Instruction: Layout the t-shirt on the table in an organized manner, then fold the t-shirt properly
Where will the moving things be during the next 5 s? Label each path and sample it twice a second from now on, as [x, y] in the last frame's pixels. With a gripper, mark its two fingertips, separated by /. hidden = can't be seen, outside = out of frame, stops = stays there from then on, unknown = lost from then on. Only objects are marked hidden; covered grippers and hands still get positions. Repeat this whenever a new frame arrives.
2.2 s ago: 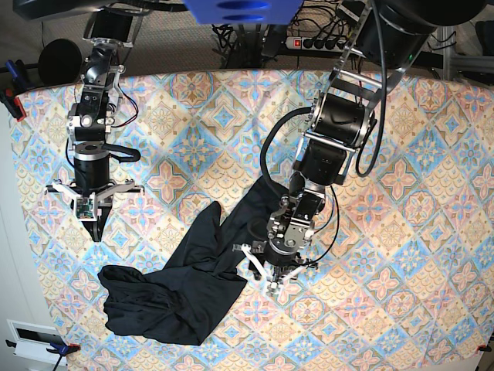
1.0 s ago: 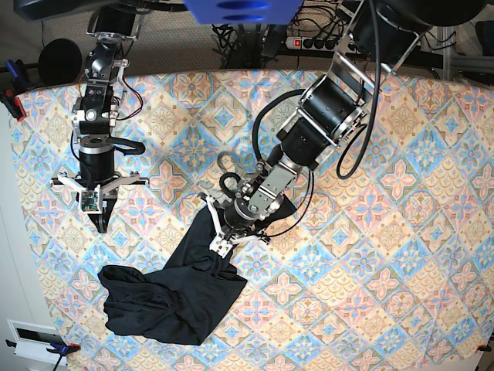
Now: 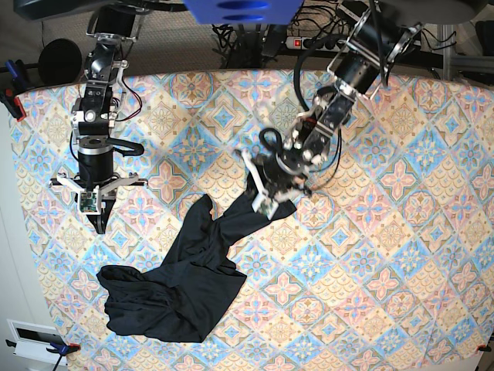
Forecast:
black t-shirt: [194, 274] [194, 274] [194, 274] [197, 269] [207, 249] [216, 237] [235, 222] [258, 205] [266, 199] stops
robot's left gripper: [249, 191]/[244, 188] [237, 244]/[205, 230] [221, 242]/[211, 235] [209, 228]/[207, 227] [221, 194]/[219, 192] [250, 181]/[248, 179] [286, 172]/[284, 171] [328, 152]/[325, 151] [335, 159]/[314, 150] [306, 204]/[276, 191] [314, 204]/[287, 192]
robot's right gripper: [101, 226]/[101, 226] [102, 226]/[102, 226] [105, 224]/[105, 224] [105, 224]/[105, 224] [105, 224]/[105, 224] [105, 223]/[105, 223] [105, 223]/[105, 223] [105, 222]/[105, 222] [107, 222]/[103, 222] [129, 210]/[125, 210] [233, 150]/[229, 152]

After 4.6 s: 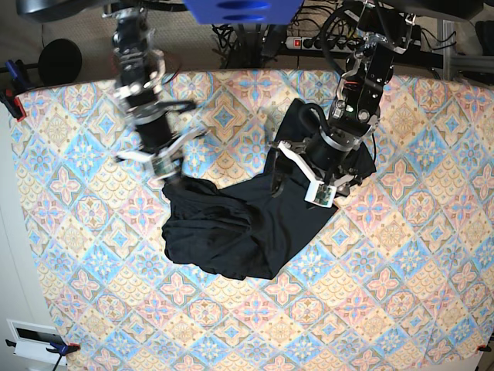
robot's left gripper: [303, 204]/[273, 192] [311, 193]/[294, 186] [334, 176]/[334, 176] [343, 167]/[343, 167] stops
robot's right gripper: [169, 191]/[165, 191] [233, 155]/[230, 157] [255, 185]/[252, 187] [294, 178]/[282, 189] [286, 212]/[275, 222] [246, 227]/[234, 237] [256, 218]/[244, 229] [247, 202]/[236, 213] [241, 195]/[230, 205] [239, 202]/[228, 212] [237, 218]/[226, 228]

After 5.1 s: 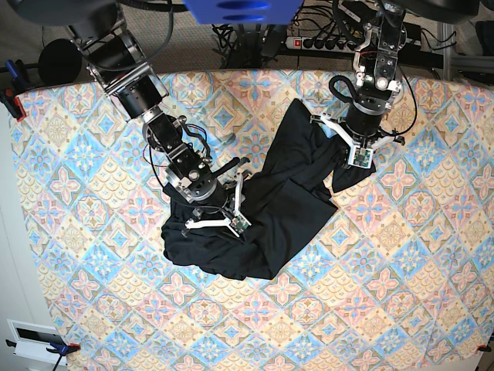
black t-shirt: [266, 199] [266, 200] [257, 204] [248, 207] stops
robot's left gripper: [343, 166]/[343, 166] [343, 166]/[343, 166] [343, 166]/[343, 166] [343, 165]/[343, 165] [342, 164]/[341, 163] [341, 165]/[341, 165] [342, 164]/[342, 164] [342, 159]/[341, 159] [342, 160]/[342, 160] [342, 161]/[342, 161] [334, 172]/[333, 172]
robot's right gripper: [236, 218]/[227, 226] [216, 247]/[215, 248] [129, 279]/[127, 279] [104, 268]/[89, 268] [102, 276]/[84, 276] [182, 204]/[182, 204] [247, 204]/[247, 204] [253, 196]/[253, 196] [255, 199]/[255, 199] [219, 158]/[219, 158] [218, 137]/[218, 137]

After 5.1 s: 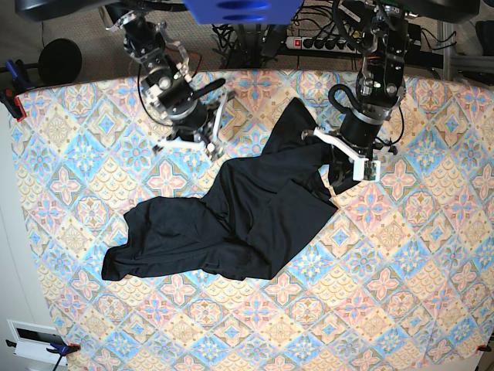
robot's left gripper: [329, 181]/[329, 181] [308, 180]/[283, 177] [326, 155]/[303, 152] [330, 151]/[307, 147] stops
robot's right gripper: [209, 142]/[209, 142] [204, 181]/[190, 189] [177, 207]/[163, 213] [128, 236]/[114, 238] [128, 228]/[118, 224] [128, 223]/[120, 218] [132, 210]/[123, 204] [148, 209]/[139, 204] [147, 229]/[139, 223] [145, 229]/[136, 224] [128, 233]/[119, 228]

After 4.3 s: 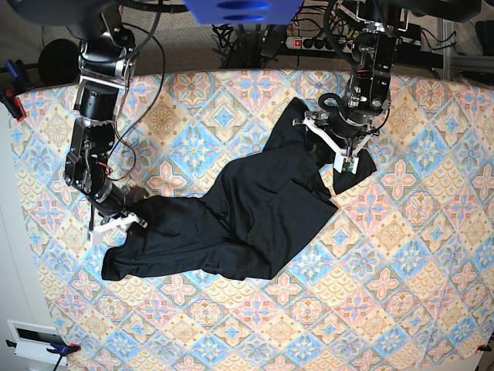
robot's left gripper: [329, 151]/[306, 147] [329, 150]/[306, 146] [329, 149]/[306, 146] [329, 149]/[306, 146] [328, 149]/[305, 146] [319, 157]/[296, 153] [296, 153]/[272, 147] [270, 170]/[247, 164] [272, 150]/[270, 149] [305, 130]/[304, 128] [330, 126]/[329, 125]
robot's right gripper: [146, 233]/[137, 228] [132, 232]/[124, 226] [130, 220]/[121, 214] [132, 215]/[124, 210] [150, 215]/[142, 211] [142, 214]/[141, 214] [109, 235]/[108, 235] [108, 233]/[107, 233] [108, 233]/[107, 233] [107, 233]/[106, 233] [104, 234]/[103, 233]

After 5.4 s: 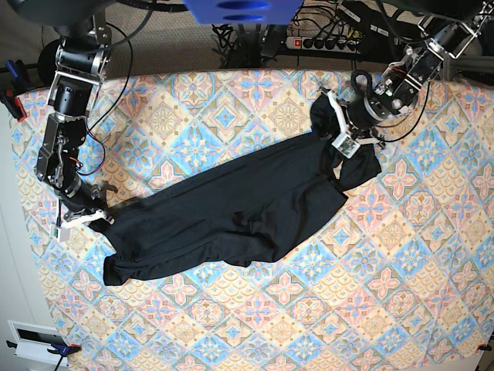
black t-shirt: [240, 199] [250, 195] [260, 192] [262, 192] [262, 192] [262, 192] [262, 192] [262, 192] [262, 192] [259, 192] [251, 188]
robot's left gripper: [336, 127]/[335, 126] [377, 129]/[366, 124] [387, 132]/[365, 122] [408, 170]/[383, 168] [350, 174]/[327, 176] [351, 166]/[333, 170] [342, 176]/[341, 176] [345, 178]/[344, 178] [353, 180]/[352, 180] [355, 180]/[354, 180] [363, 181]/[362, 181]
robot's right gripper: [105, 225]/[105, 225] [101, 225]/[101, 225] [60, 204]/[56, 202] [67, 201]/[63, 200] [119, 190]/[114, 190] [173, 157]/[167, 158] [176, 177]/[171, 177] [196, 184]/[196, 184] [235, 186]/[235, 186] [217, 184]/[217, 184] [162, 190]/[162, 190]

